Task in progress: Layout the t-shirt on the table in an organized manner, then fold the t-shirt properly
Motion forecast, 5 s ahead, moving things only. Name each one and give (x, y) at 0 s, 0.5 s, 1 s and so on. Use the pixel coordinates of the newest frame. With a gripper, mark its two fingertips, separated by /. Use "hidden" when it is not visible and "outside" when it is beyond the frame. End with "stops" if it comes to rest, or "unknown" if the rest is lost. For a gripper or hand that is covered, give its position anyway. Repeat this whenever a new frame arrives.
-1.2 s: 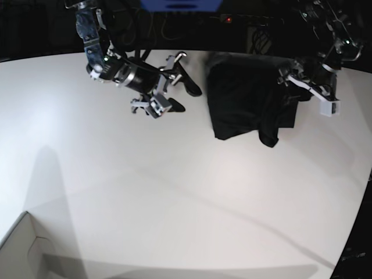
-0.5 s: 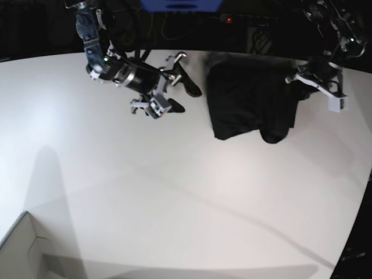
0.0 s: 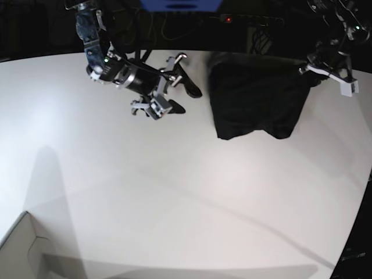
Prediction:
black t-shirt: (256, 98) (256, 98) (256, 98) (254, 99) (246, 100) (210, 109) (180, 108) (176, 107) (180, 114) stops
robot's left gripper: (309, 84)/(308, 84) (309, 80)/(302, 83) (323, 90)/(305, 97) (300, 97)/(283, 103) (283, 104)/(276, 106) (224, 134)/(221, 131) (161, 129)/(161, 125) (176, 144)/(176, 140) (177, 152)/(177, 136) (174, 199)/(169, 171) (267, 143)/(266, 142)
robot's right gripper: (197, 95)/(183, 109) (197, 95)/(183, 109) (196, 92)/(182, 106) (188, 83)/(175, 98) (155, 97)/(139, 109) (72, 107)/(54, 111) (39, 98)/(23, 97) (38, 92)/(22, 90) (38, 92)/(22, 91) (39, 86)/(23, 85) (24, 58)/(23, 58)

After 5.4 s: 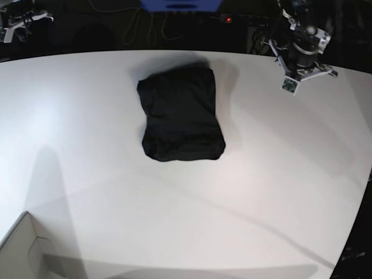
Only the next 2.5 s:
robot's left gripper: (290, 75)/(290, 75) (291, 48)/(291, 47) (282, 33)/(282, 33) (290, 12)/(290, 12) (276, 8)/(276, 8) (266, 7)/(266, 7)
robot's right gripper: (25, 38)/(24, 38) (40, 10)/(40, 10) (49, 4)/(48, 4) (56, 1)/(56, 1) (85, 4)/(85, 3) outside

